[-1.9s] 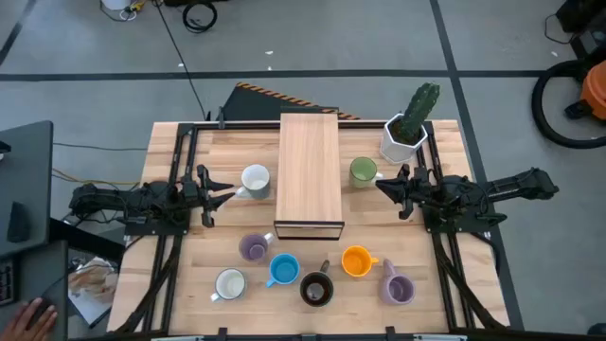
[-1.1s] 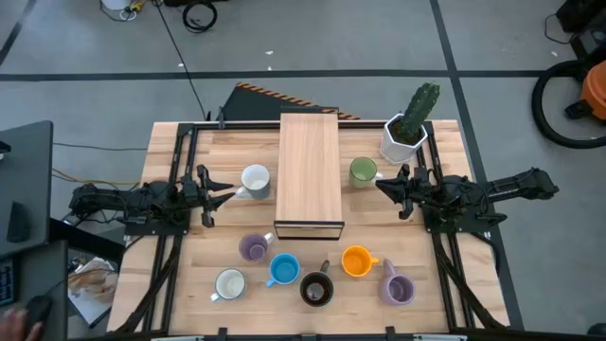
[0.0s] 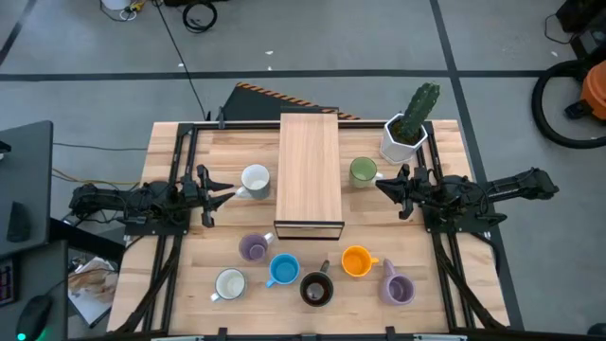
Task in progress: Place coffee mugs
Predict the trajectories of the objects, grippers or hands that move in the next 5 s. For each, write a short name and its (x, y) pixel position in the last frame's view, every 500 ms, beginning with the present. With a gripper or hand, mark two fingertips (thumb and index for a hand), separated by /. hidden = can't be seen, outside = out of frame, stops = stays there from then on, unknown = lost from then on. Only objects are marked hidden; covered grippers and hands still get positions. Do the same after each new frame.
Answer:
grey-green mug with white inside: (255, 182) (255, 182) (255, 182) (255, 182) (255, 182) (255, 182) (255, 182) (253, 181) (251, 179) hidden (280, 128)
robot's left gripper: (234, 186)/(235, 192) (234, 186)/(235, 192) (230, 179)/(231, 185) (239, 186)/(240, 192) (250, 189)/(252, 194) (259, 183)/(261, 188) (263, 180)/(267, 190) (259, 184)/(262, 191) (259, 179)/(259, 180) (263, 146)/(263, 147) (281, 138)/(281, 139)
robot's right gripper: (375, 184)/(375, 182) (375, 184)/(375, 182) (376, 180)/(377, 178) (381, 172)/(381, 170) (382, 169)/(382, 167) (372, 171)/(373, 169) (365, 179)/(367, 171) stops

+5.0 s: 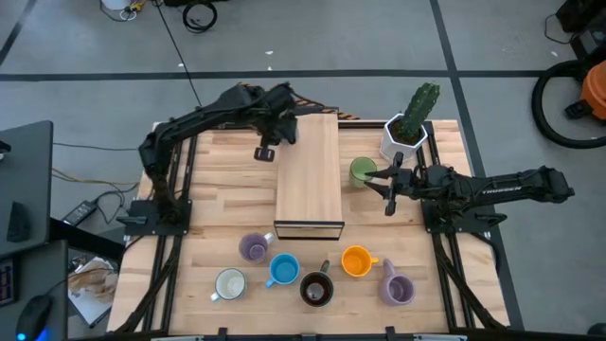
grey-green mug with white inside: (280, 128) (292, 122) (291, 121) (291, 121) (291, 120) (293, 117) (296, 114) stops
hand on the left: outside outside outside outside (278, 339)/(277, 328) (280, 339)/(279, 326) (282, 337)/(278, 318) (278, 337)/(273, 318) (272, 339)/(266, 325) stops
robot's left gripper: (281, 138)/(281, 139) (287, 133)/(287, 135) (289, 130)/(288, 135) (294, 123)/(291, 130) (294, 123)/(290, 129) (295, 122)/(291, 128) (295, 116)/(290, 122) (293, 114)/(289, 120) (291, 113)/(289, 120) stops

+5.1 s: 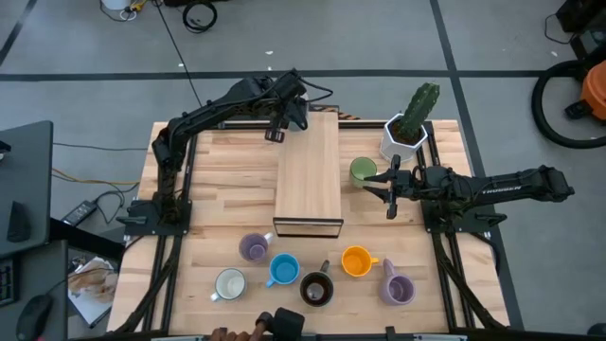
robot's left gripper: (289, 109)/(288, 117) (291, 110)/(291, 118) (294, 109)/(294, 117) (295, 107)/(294, 119) (294, 110)/(294, 124) (268, 169)/(272, 183) (266, 205)/(271, 218) (257, 238)/(263, 251) (253, 260)/(263, 270) (273, 281)/(280, 288) (280, 278)/(285, 287)
robot's right gripper: (363, 187)/(364, 179) (363, 187)/(364, 179) (363, 187)/(363, 180) (363, 187)/(363, 180) (363, 188)/(364, 180) (365, 178)/(366, 170) (364, 173)/(366, 164) (362, 182)/(363, 174) (363, 195)/(362, 187) (363, 205)/(362, 198) (361, 206)/(360, 198)

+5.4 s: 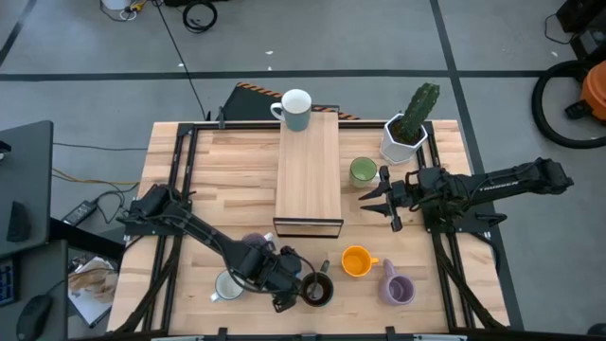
blue mug: (283, 270) (283, 270) (282, 271) (283, 265) (284, 256) (287, 231) (293, 195) (298, 158) (292, 149) (289, 145) (290, 143)
robot's left gripper: (284, 274)/(287, 284) (284, 280)/(285, 290) (284, 284)/(285, 289) (278, 296)/(278, 297) (278, 284)/(278, 285) (294, 249)/(293, 250) (297, 210)/(297, 211) (291, 168)/(290, 169) (285, 151)/(284, 151) (282, 152)/(281, 152) (286, 148)/(284, 150)
robot's right gripper: (360, 207)/(358, 199) (360, 208)/(358, 200) (360, 208)/(358, 200) (360, 208)/(358, 200) (360, 208)/(358, 201) (360, 210)/(358, 202) (359, 206)/(358, 199) (358, 197)/(357, 189) (357, 193)/(357, 186) stops

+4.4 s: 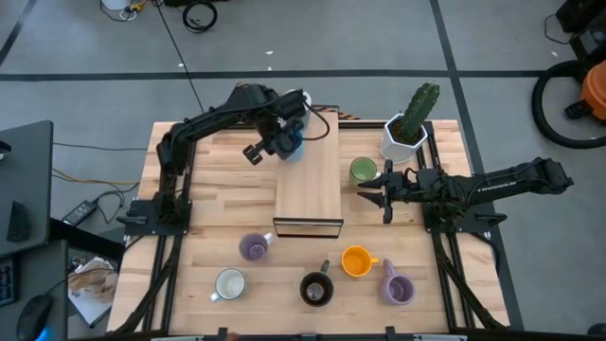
robot's left gripper: (281, 152)/(280, 152) (284, 149)/(282, 151) (289, 143)/(284, 148) (289, 143)/(284, 148) (290, 141)/(282, 149) (293, 143)/(286, 155) (285, 181)/(284, 196) (265, 231)/(269, 246) (243, 271)/(254, 280) (237, 297)/(247, 302) (238, 285)/(248, 290)

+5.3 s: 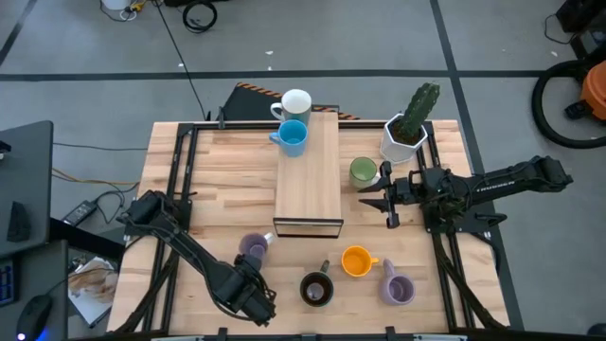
white mug with dark rim: hidden hidden hidden (279, 273) (297, 213) (290, 176) (294, 176) (294, 175) (294, 170) stops
robot's left gripper: (242, 287)/(252, 292) (244, 287)/(246, 288) (245, 294)/(245, 294) (277, 281)/(277, 282) (294, 220)/(295, 220) (292, 178)/(292, 178) (294, 181)/(295, 181) (294, 177)/(295, 177) (294, 172)/(294, 172) stops

